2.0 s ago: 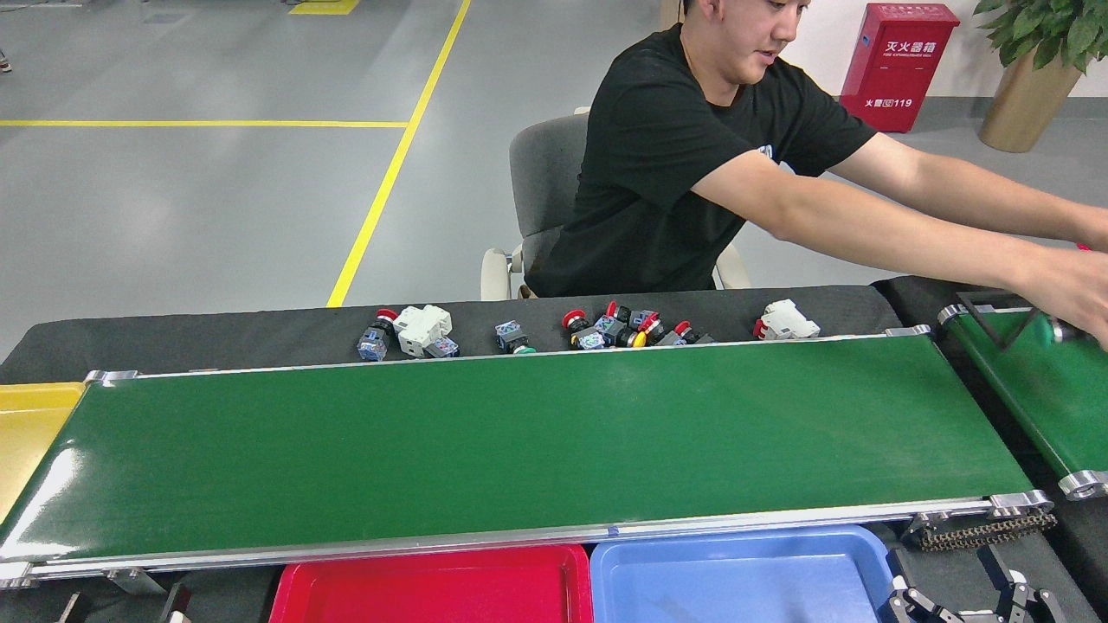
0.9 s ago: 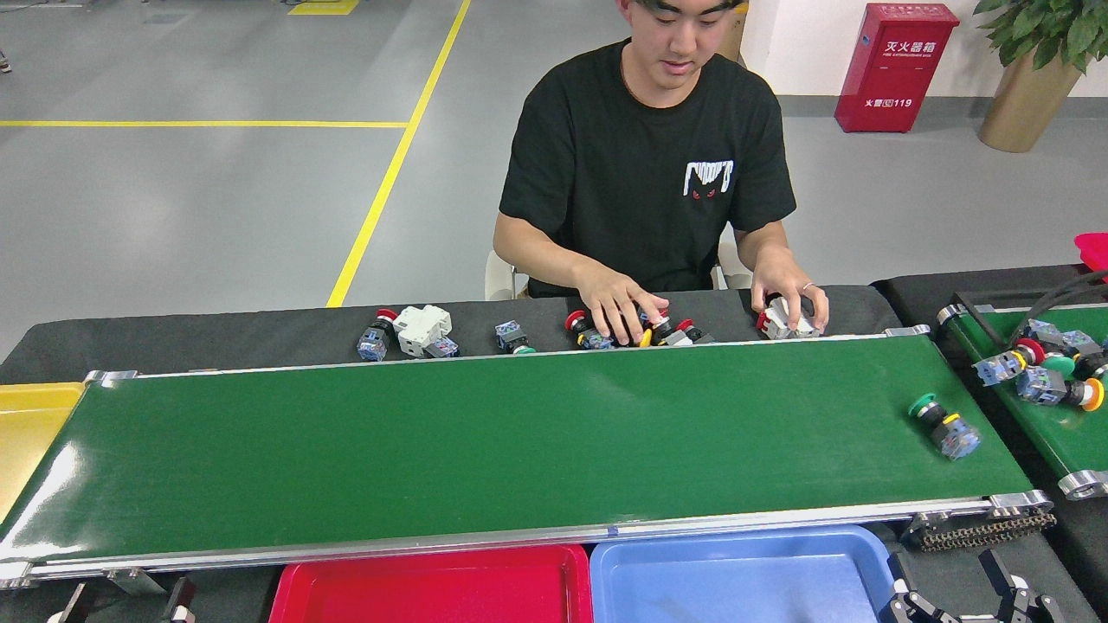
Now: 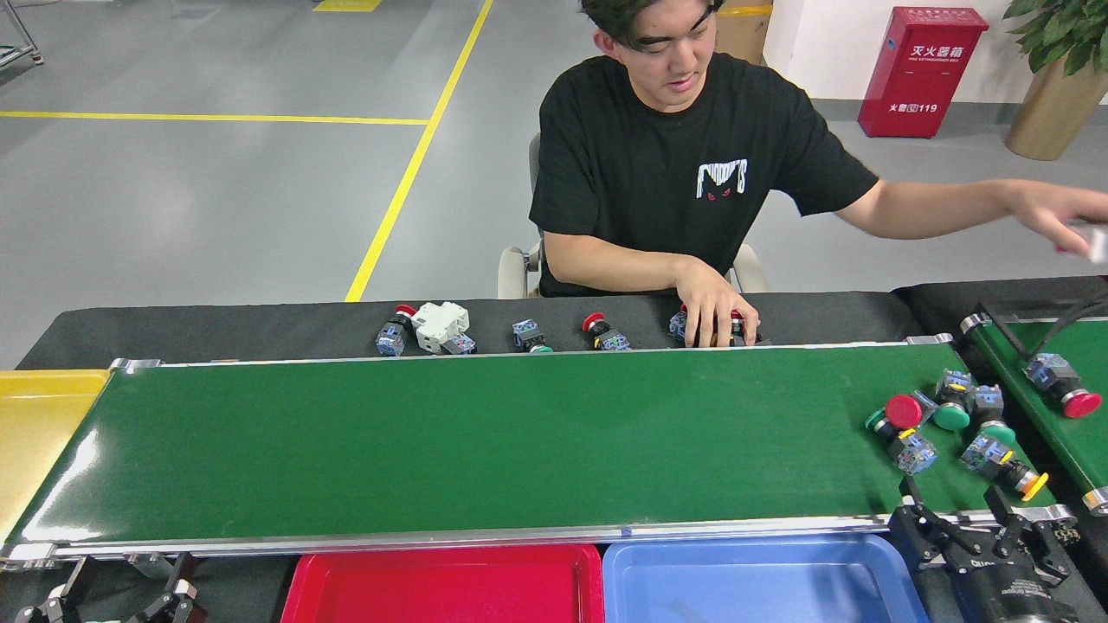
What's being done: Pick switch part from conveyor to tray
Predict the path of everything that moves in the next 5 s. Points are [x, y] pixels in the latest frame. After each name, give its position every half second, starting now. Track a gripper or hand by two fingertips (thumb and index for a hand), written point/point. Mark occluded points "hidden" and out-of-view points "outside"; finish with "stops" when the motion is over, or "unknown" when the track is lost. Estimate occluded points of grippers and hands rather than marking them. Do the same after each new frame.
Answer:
green push-button switch: [900, 441] [880, 448] [857, 453] [728, 473] [439, 614] hidden hidden hidden hidden hidden hidden
red push-button switch: [911, 410] [891, 417] [869, 422] [817, 425] [795, 434] [744, 429] [708, 428] [681, 427] [647, 427] [614, 426] [577, 424]
yellow push-button switch: [1002, 466] [982, 475] [961, 483] [927, 486] [901, 493] [848, 486] [809, 485] [782, 480] [679, 496] hidden hidden
green push-button switch: [952, 400] [937, 408] [918, 414] [885, 417] [866, 422] [815, 417] [781, 416] [754, 415] [720, 415] [687, 415] [650, 412]
green push-button switch: [990, 415] [979, 425] [959, 431] [926, 434] [904, 441] [853, 434] [816, 434] [790, 434] [750, 430] [715, 429] [677, 426]
red push-button switch: [1061, 384] [1012, 402] [996, 417] [966, 420] [948, 429] [897, 422] [861, 421] [835, 422] [801, 422] [768, 422] [731, 421]
white circuit breaker: [1099, 244] [1104, 368] [1087, 389] [1056, 412] [1031, 432] [980, 424] [944, 423] [918, 425] [886, 426] [853, 426] [814, 424]
red push-button switch: [696, 322] [713, 315] [713, 315] [730, 317] [858, 265] hidden [1060, 426] [1025, 453] [990, 459] [956, 460] [914, 456]
red push-button switch: [727, 324] [734, 327] [748, 329] [776, 332] [855, 275] hidden [1106, 405] [1082, 408] [1020, 420] [982, 425] [943, 423]
red push-button switch: [604, 332] [617, 336] [662, 334] [655, 329] [826, 322] hidden hidden hidden [1087, 407] [1030, 407] [988, 404]
green push-button switch: [684, 327] [697, 327] [684, 331] [666, 329] [843, 233] hidden hidden [1077, 455] [1062, 486] [1029, 491] [986, 487]
yellow push-button switch: [701, 331] [706, 334] [723, 332] [740, 324] [845, 255] hidden hidden hidden [1077, 445] [1060, 446] [1022, 447]
red push-button switch: [741, 331] [763, 339] [767, 339] [800, 341] [820, 346] [807, 341] [807, 341] [811, 341] [748, 332] [725, 338] [655, 338]
white circuit breaker: [440, 325] [453, 322] [466, 320] [471, 319] [484, 318] [471, 318] [471, 318] [477, 318] [536, 318] [612, 314] [566, 309]
green push-button switch: [532, 337] [545, 337] [556, 336] [559, 336] [574, 336] [559, 336] [559, 336] [566, 336] [568, 336] [616, 339] [619, 338]
red push-button switch: [395, 331] [408, 327] [422, 324] [426, 322] [441, 320] [426, 322] [426, 322] [433, 322] [509, 325] [583, 327] [541, 317]
green push-button switch: [459, 346] [472, 344] [485, 343] [488, 341] [502, 339] [488, 341] [488, 341] [494, 341] [523, 344] hidden hidden
hand on the left: [748, 311]/[751, 341] [640, 308]/[617, 326] [693, 335]/[686, 349] [684, 326]/[684, 351] [830, 221]/[842, 252] outside [710, 164]/[706, 187] [544, 263]/[509, 265] [545, 305]/[516, 330] [616, 316]/[593, 337] [580, 291]/[558, 326]
hand on the right: [1060, 247]/[1091, 253] [1016, 259]/[1074, 268] [728, 314]/[715, 342] [730, 305]/[720, 328] [848, 264]/[834, 285] outside [1091, 215]/[1106, 211] [840, 296]/[886, 328] [716, 310]/[765, 338] [649, 299]/[645, 336] [607, 320]/[632, 348]
robot's left gripper: [102, 562]/[192, 560] [131, 545]/[217, 546] [132, 536]/[217, 536] [132, 536]/[217, 536] [132, 530]/[218, 531] [132, 541]/[218, 542] [125, 541]/[211, 541] [128, 538]/[214, 539] [130, 534]/[216, 536] [132, 533]/[218, 535] [278, 451]/[346, 490]
robot's right gripper: [993, 492]/[912, 483] [944, 477]/[868, 471] [860, 441]/[842, 442] [718, 457]/[714, 459] [586, 521]/[535, 589] [964, 606]/[880, 590] [896, 520]/[815, 516] [794, 466]/[749, 467] [677, 490]/[676, 490] [581, 534]/[514, 590] [905, 535]/[822, 517]

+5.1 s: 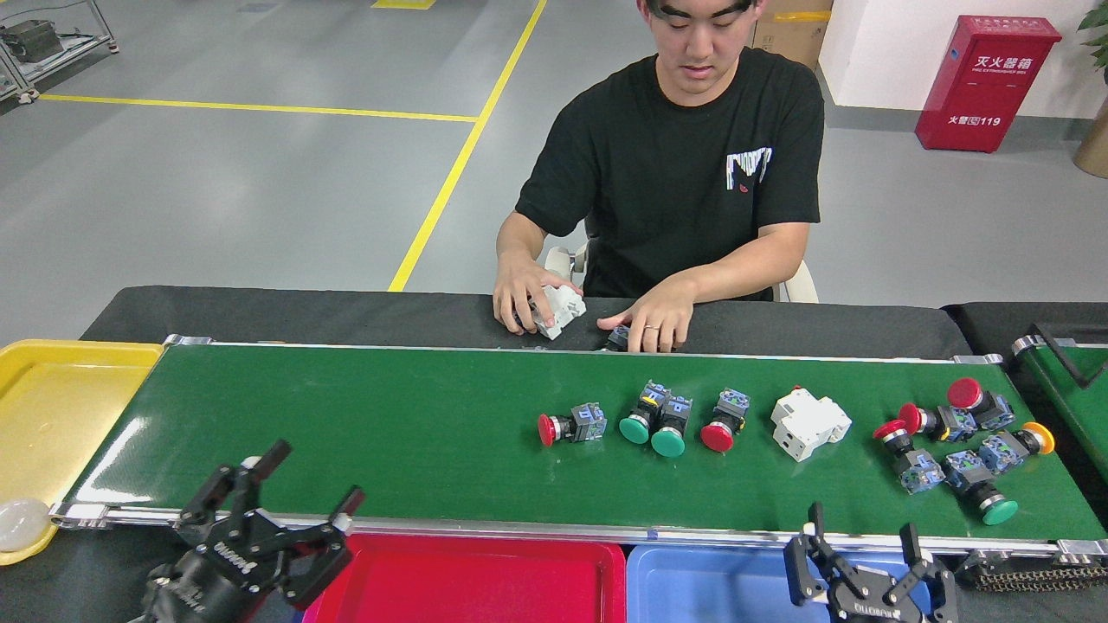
red push-button switch: [571, 424] [536, 422] [503, 420] [469, 419] [475, 433] [457, 579] [451, 608] stops
green push-button switch: [644, 412] [610, 410] [576, 407] [540, 405] [519, 412] [483, 415] [451, 414] [420, 411] [390, 409] [351, 404] [326, 394]
green push-button switch: [672, 426] [634, 422] [600, 420] [564, 417] [545, 422] [511, 424] [478, 424] [446, 422] [416, 419] [375, 411] [348, 399]
red push-button switch: [725, 421] [688, 417] [654, 413] [617, 412] [587, 412] [552, 413] [521, 414] [490, 411] [460, 409] [428, 404] [402, 397]
white circuit breaker: [809, 424] [773, 418] [752, 406] [711, 395] [701, 489] [766, 602] [780, 621] hidden hidden hidden [791, 620]
red push-button switch: [907, 455] [870, 453] [834, 449] [799, 440] [762, 445] [726, 446] [692, 448] [658, 446] [624, 443] [588, 450] [551, 459]
red push-button switch: [937, 422] [901, 420] [865, 417] [829, 414] [798, 415] [765, 415] [732, 417] [700, 416] [668, 414] [634, 411] [601, 410]
red push-button switch: [982, 403] [944, 401] [908, 400] [870, 396] [843, 398] [810, 398] [777, 399] [745, 397] [713, 395] [679, 392] [644, 391]
green push-button switch: [980, 486] [937, 484] [899, 481] [858, 478] [826, 479] [790, 482] [754, 483] [718, 481] [692, 472] [615, 526] [541, 594]
yellow push-button switch: [1016, 447] [975, 445] [937, 443] [898, 440] [869, 441] [835, 441] [803, 442] [768, 441] [737, 437] [703, 431] [668, 429]
red push-button switch: [644, 337] [1056, 244] hidden [1036, 445] [982, 462] [947, 464] [913, 465] [877, 464] [845, 463] [807, 460] [770, 458]
white circuit breaker: [557, 308] [805, 244] hidden [1104, 424] [1056, 443] [1019, 451] [986, 454] [951, 454] [919, 452] [881, 451] [845, 449]
green push-button switch: [618, 337] [1082, 246] hidden hidden [1099, 411] [1063, 428] [1030, 438] [996, 440] [964, 439] [927, 438] [891, 438]
red push-button switch: [533, 315] [783, 256] hidden hidden hidden [1091, 407] [1053, 415] [1018, 420] [996, 425] [971, 433] [936, 434]
green push-button switch: hidden hidden hidden hidden [547, 337] hidden hidden [1094, 424] [1062, 425] [1024, 435] [988, 435]
hand on the left: [573, 287]/[551, 324] [809, 209]/[840, 261] outside [680, 299]/[682, 321] [583, 339]/[533, 338] [699, 272]/[686, 287] outside outside outside outside outside
hand on the right: [601, 324]/[632, 350] [1042, 239]/[1101, 232] outside [743, 282]/[733, 294] [679, 270]/[670, 284] outside outside outside outside outside outside
robot's left gripper: [319, 445]/[382, 494] [466, 423]/[511, 474] [461, 394]/[507, 435] [483, 418]/[491, 424] [485, 438]/[485, 438] [419, 563]/outside [312, 515]/[380, 547] [253, 497]/[331, 508] [338, 431]/[408, 440] [338, 419]/[405, 426] [287, 396]/[334, 395]
robot's right gripper: [902, 510]/[821, 492] [817, 440]/[746, 433] [791, 409]/[725, 405] [717, 393]/[716, 393] [712, 511]/[700, 517] [860, 594]/[795, 621] [908, 549]/[831, 543] [753, 486]/[682, 496] [698, 457]/[691, 458] [601, 514]/[559, 537] [695, 499]/[620, 526]

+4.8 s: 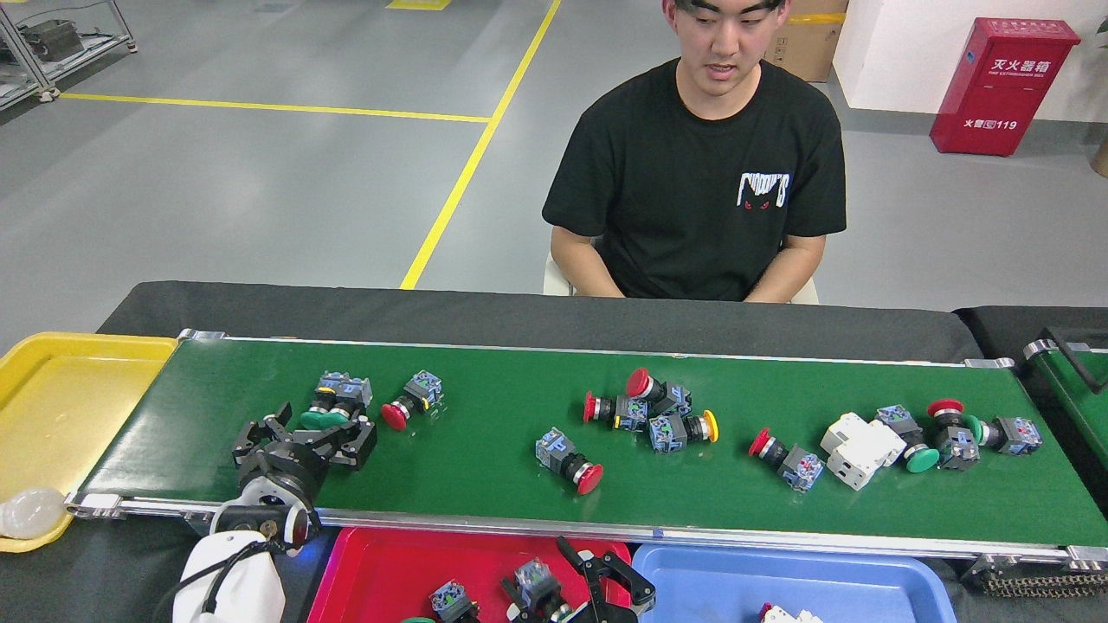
green push-button switch: [326, 400] [326, 389] [353, 423] [457, 574] [466, 568] [462, 571] [459, 573] [459, 572] [462, 569] [469, 566] [475, 566]
green push-button switch: [348, 405] [349, 393] [375, 425] [483, 579] [532, 608] [525, 611] [525, 613] [525, 612] [525, 610] stops
red push-button switch: [412, 400] [392, 394] [371, 389] [347, 388] [321, 384] [281, 385] [246, 385] [218, 383] [196, 378] [176, 376] [149, 376]
red push-button switch: [568, 460] [534, 457] [500, 454] [469, 451] [439, 447] [397, 447] [359, 447] [327, 441] [297, 426] [348, 473] [405, 536]
red push-button switch: [616, 410] [586, 409] [556, 408] [528, 406] [499, 403] [458, 401] [422, 400] [392, 397] [365, 393] [342, 387] [316, 382]
red push-button switch: [660, 391] [628, 390] [597, 389] [569, 387] [541, 384] [501, 384] [465, 382] [434, 380] [407, 378] [385, 371] [358, 368]
yellow push-button switch: [684, 429] [652, 428] [620, 427] [590, 425] [560, 423] [519, 422] [482, 420] [449, 418] [421, 414] [397, 408] [368, 404]
red push-button switch: [786, 459] [753, 458] [720, 456] [687, 453] [630, 496] [566, 587] [582, 592] [582, 592] [585, 590] [591, 588] [594, 590]
white circuit breaker: [860, 450] [828, 449] [796, 447] [765, 440] [732, 431] [689, 430] [651, 426] [617, 424] [586, 422] [559, 418] [529, 415]
green push-button switch: [907, 438] [875, 438] [843, 438] [813, 438] [784, 437] [741, 433] [703, 430] [669, 427] [636, 418] [604, 391] [574, 375]
red push-button switch: [952, 434] [920, 434] [888, 434] [858, 435] [827, 435] [785, 431] [745, 428] [710, 425] [678, 423] [649, 416] [609, 458]
green push-button switch: [1004, 434] [972, 435] [940, 436] [911, 437] [882, 438] [837, 434] [796, 430] [762, 427] [730, 422] [701, 406] [669, 397]
robot's left gripper: [293, 407]/[360, 409] [297, 397]/[317, 395] [383, 430]/[397, 436] [420, 543]/[472, 601] [235, 511]/[308, 530] [301, 483]/[371, 510] [328, 449]/[397, 468] [287, 420]/[353, 426] [304, 421]/[313, 421] [358, 448]/[367, 451] [382, 519]/[435, 569]
robot's right gripper: [576, 543]/[506, 595] [843, 519]/[758, 511] [805, 498]/[726, 492] [728, 449]/[664, 452] [657, 446]/[657, 447] [587, 546]/[521, 603] [859, 537]/[774, 524] [816, 480]/[734, 472] [720, 437]/[649, 444] [649, 397]/[645, 398] [620, 451]/[617, 452]

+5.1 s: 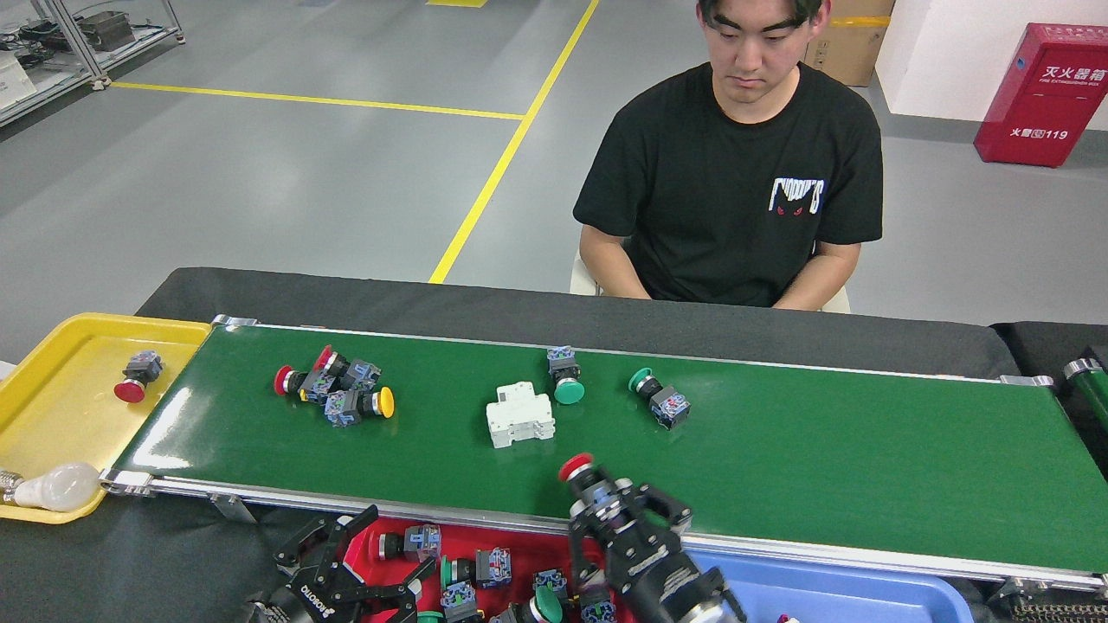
green push-button switch: [428, 620] [409, 621] hidden hidden hidden hidden [390, 621] hidden hidden hidden hidden
red push-button switch: [460, 604] [441, 609] [426, 613] [413, 615] [405, 617] hidden hidden hidden hidden hidden hidden
green push-button switch: [476, 568] [474, 568] [462, 573] [449, 576] [440, 579] [433, 582] [422, 588] [419, 592] [419, 592] [411, 594] [408, 594]
green push-button switch: [532, 611] [540, 613] [528, 614] [517, 614] [510, 615] [505, 616] [498, 618] [492, 619] [491, 620] stops
red push-button switch: [138, 376] [134, 377] [109, 391] [83, 405] [65, 415] [48, 423] [17, 438] [7, 445] [7, 445] hidden hidden
white circuit breaker: [796, 621] [796, 621] [791, 621] [781, 618] [774, 616] [769, 615] [760, 613] [753, 611] [753, 611] [743, 608] [739, 606]
red push-button switch: [407, 543] [409, 545] [398, 552] [383, 558] [373, 563] [365, 567] [351, 575] [345, 581] [344, 582] [336, 586] [333, 587]
red push-button switch: [306, 382] [273, 382] [221, 391] [172, 399] [129, 407] [86, 424] [44, 447] [21, 458] [20, 459] [10, 466] [3, 471]
red push-button switch: [348, 369] [313, 367] [264, 374] [216, 375] [175, 376] [132, 381] [77, 399] [49, 415] [48, 416] [30, 425] [24, 428]
green push-button switch: [552, 592] [552, 592] [540, 594] [527, 595] [518, 595] [511, 596] [502, 601] [495, 604] [495, 604] [487, 604] [484, 602]
yellow push-button switch: [358, 405] [325, 403] [274, 408] [229, 410] [214, 401] [267, 446] [356, 581] [389, 602] [389, 602] [382, 606] [380, 605]
red push-button switch: [592, 592] [590, 592] [578, 592] [566, 592] [558, 592] [551, 593] [542, 594] [535, 595] [535, 595] [527, 595] [524, 594]
white circuit breaker: [519, 415] [483, 414] [433, 415] [382, 420] [335, 423] [290, 428] [235, 438] [191, 446] [154, 448] [103, 459] [61, 464]
green push-button switch: [564, 374] [530, 372] [482, 372] [433, 376] [387, 378] [343, 382] [294, 390] [250, 396] [217, 398] [170, 408] [130, 412]
red push-button switch: [594, 490] [480, 599] [462, 609] [449, 611] [440, 614] [434, 615] [424, 618] [419, 619] [419, 620] [411, 621] [408, 621]
green push-button switch: [660, 398] [623, 395] [574, 393] [525, 393] [479, 393] [435, 395] [386, 402] [343, 408] [309, 410] [261, 417] [222, 420]
robot's left gripper: [373, 513]/[428, 559] [249, 505]/[319, 518] [207, 422]/[275, 429] [175, 418]/[240, 416] [214, 410]/[224, 410] [251, 399]/[257, 400] [336, 571]/[375, 614] [220, 573]/[288, 606] [105, 570]/[191, 572] [181, 468]/[254, 469] [185, 430]/[254, 426]
robot's right gripper: [605, 484]/[538, 524] [645, 480]/[574, 515] [1092, 606]/[991, 574] outside/[1010, 583] [1092, 612]/[992, 585] [1071, 604]/[974, 583] [1047, 597]/[953, 580] [1028, 595]/[936, 580] [1012, 530]/[923, 522] [969, 522]/[886, 526] [958, 526]/[877, 530]

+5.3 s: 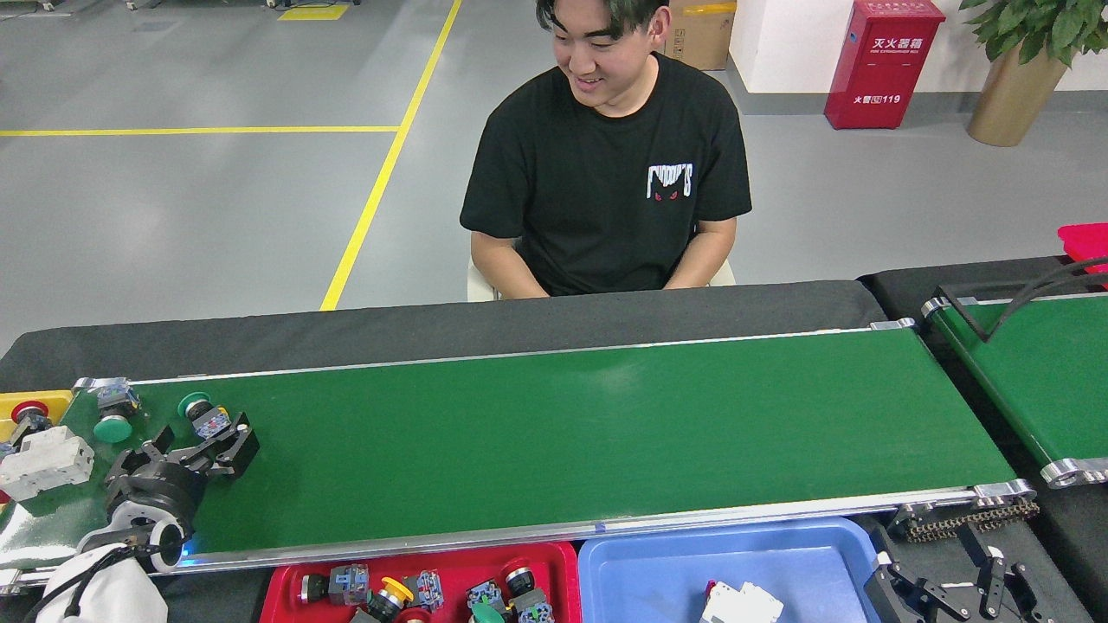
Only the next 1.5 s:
red push-button switch: [3, 472] [9, 453] stops
white circuit breaker: [45, 462] [24, 461] [17, 471] [17, 471]
green push-button switch: [114, 410] [98, 404] [59, 415] [66, 408]
green push-button switch: [206, 419] [217, 413] [358, 557] [377, 587]
robot's left gripper: [181, 428]/[245, 419] [225, 410]/[230, 409] [342, 546]/[388, 594] [334, 557]/[394, 606]
robot's right gripper: [964, 531]/[882, 534] [989, 549]/[903, 544] [1007, 566]/[919, 557] [1009, 571]/[920, 563]

